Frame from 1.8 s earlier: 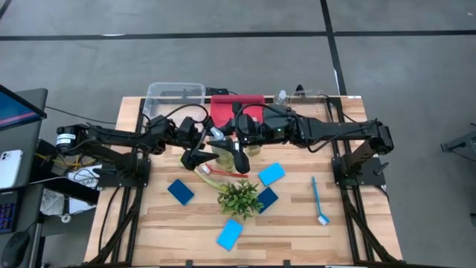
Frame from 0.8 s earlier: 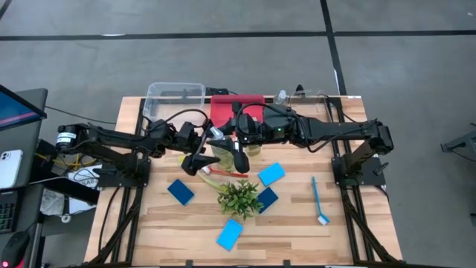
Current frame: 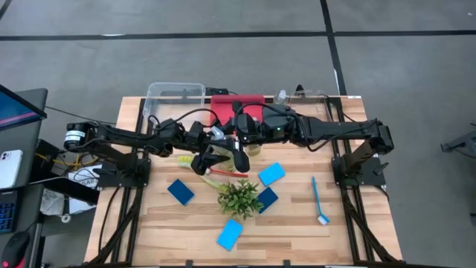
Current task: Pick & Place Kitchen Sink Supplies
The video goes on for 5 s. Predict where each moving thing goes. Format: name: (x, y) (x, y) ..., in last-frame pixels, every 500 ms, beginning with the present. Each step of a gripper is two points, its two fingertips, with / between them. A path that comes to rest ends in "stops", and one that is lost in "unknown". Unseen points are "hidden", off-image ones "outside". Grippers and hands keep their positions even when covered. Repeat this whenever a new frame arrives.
yellow soap pump bottle: (222, 150) (224, 150) (225, 149) (225, 149) (225, 149) (225, 149) (225, 149) (220, 147) (213, 145) (201, 137) (192, 117)
robot's left gripper: (236, 141)/(230, 157) (235, 143)/(231, 155) (235, 143)/(231, 154) (235, 143)/(231, 155) (235, 143)/(231, 155) (235, 142)/(231, 154) (235, 143)/(231, 155) (236, 143)/(231, 155) (228, 139)/(224, 152) (211, 128)/(207, 140) (195, 102)/(196, 114)
robot's right gripper: (225, 132)/(225, 126) (225, 132)/(225, 126) (225, 133)/(225, 125) (225, 135)/(225, 126) (225, 137)/(225, 127) (226, 140)/(225, 123) (231, 140)/(230, 123) (240, 140)/(239, 124) (251, 146)/(249, 130) (254, 154)/(253, 138) (258, 162)/(256, 146)

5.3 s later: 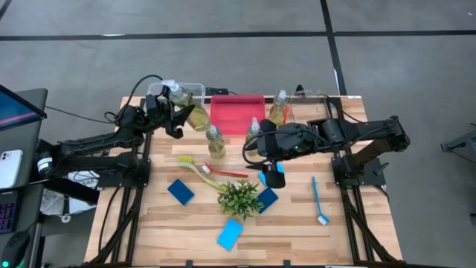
yellow soap pump bottle: (188, 107) (183, 96) (176, 85) (178, 81) (180, 79) (187, 82) (192, 86) (193, 89) (194, 91) stops
robot's left gripper: (192, 93)/(194, 104) (185, 82)/(189, 91) (177, 72)/(183, 79) (180, 70)/(187, 75) (180, 69)/(187, 74) (188, 72)/(195, 77) (193, 77)/(200, 82) (196, 80)/(202, 85) (196, 82)/(203, 87) stops
robot's right gripper: (258, 162)/(256, 146) (259, 162)/(257, 146) (267, 152)/(269, 138) (273, 158)/(274, 143) (294, 160)/(293, 146) (300, 158)/(299, 145) stops

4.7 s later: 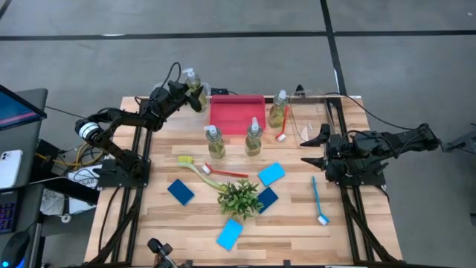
robot's left gripper: (196, 82)/(203, 87) (196, 85)/(204, 90) (195, 84)/(205, 91) (194, 82)/(205, 91) (187, 81)/(200, 90) (180, 77)/(193, 87) (194, 88)/(203, 103) (197, 104)/(202, 122) (208, 120)/(213, 137) (215, 121)/(220, 138) (218, 120)/(225, 136)

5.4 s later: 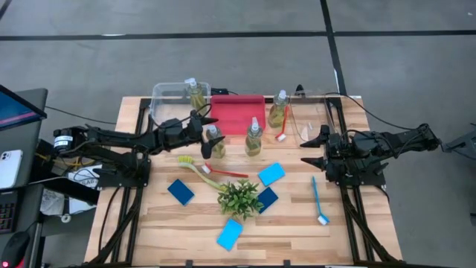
yellow soap pump bottle: (216, 142) (216, 142) (216, 142) (216, 142) (216, 142) (215, 141) (215, 141) (215, 142) (210, 139) (195, 125) (179, 111)
robot's left gripper: (219, 121)/(225, 137) (219, 120)/(225, 137) (217, 120)/(224, 136) (218, 122)/(223, 134) (219, 124)/(222, 132) (219, 125)/(221, 131) (219, 125)/(221, 131) (218, 124)/(220, 128) (208, 119)/(210, 124) (189, 107)/(191, 112) (165, 90)/(169, 93)

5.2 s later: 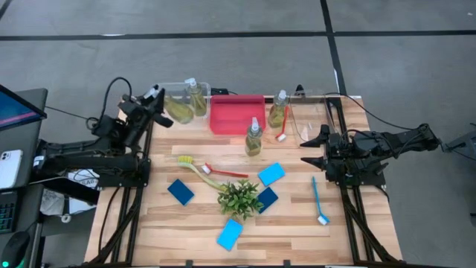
yellow soap pump bottle: (173, 106) (164, 97) (162, 90) (167, 90) (172, 94) (176, 98) stops
robot's left gripper: (158, 85)/(163, 88) (146, 75)/(151, 77) (149, 70)/(156, 71) (154, 66)/(160, 67) (164, 73)/(169, 73) (169, 76)/(174, 76) (166, 76)/(176, 77) (167, 77)/(181, 78) (161, 71)/(176, 73) (180, 78)/(191, 85) (213, 139)/(211, 154)

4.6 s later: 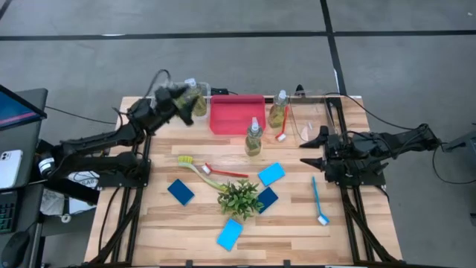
robot's left gripper: (190, 86)/(199, 96) (213, 146)/(210, 161) (213, 149)/(209, 164) (215, 138)/(215, 153) (214, 130)/(215, 145) stops
robot's right gripper: (299, 161)/(298, 148) (293, 164)/(293, 152) (274, 165)/(275, 152) (268, 146)/(272, 134) (268, 144)/(273, 132) (266, 140)/(271, 128) (259, 135)/(265, 124) (258, 128)/(264, 118) (250, 125)/(256, 114) (246, 125)/(251, 116) (248, 121)/(250, 117)

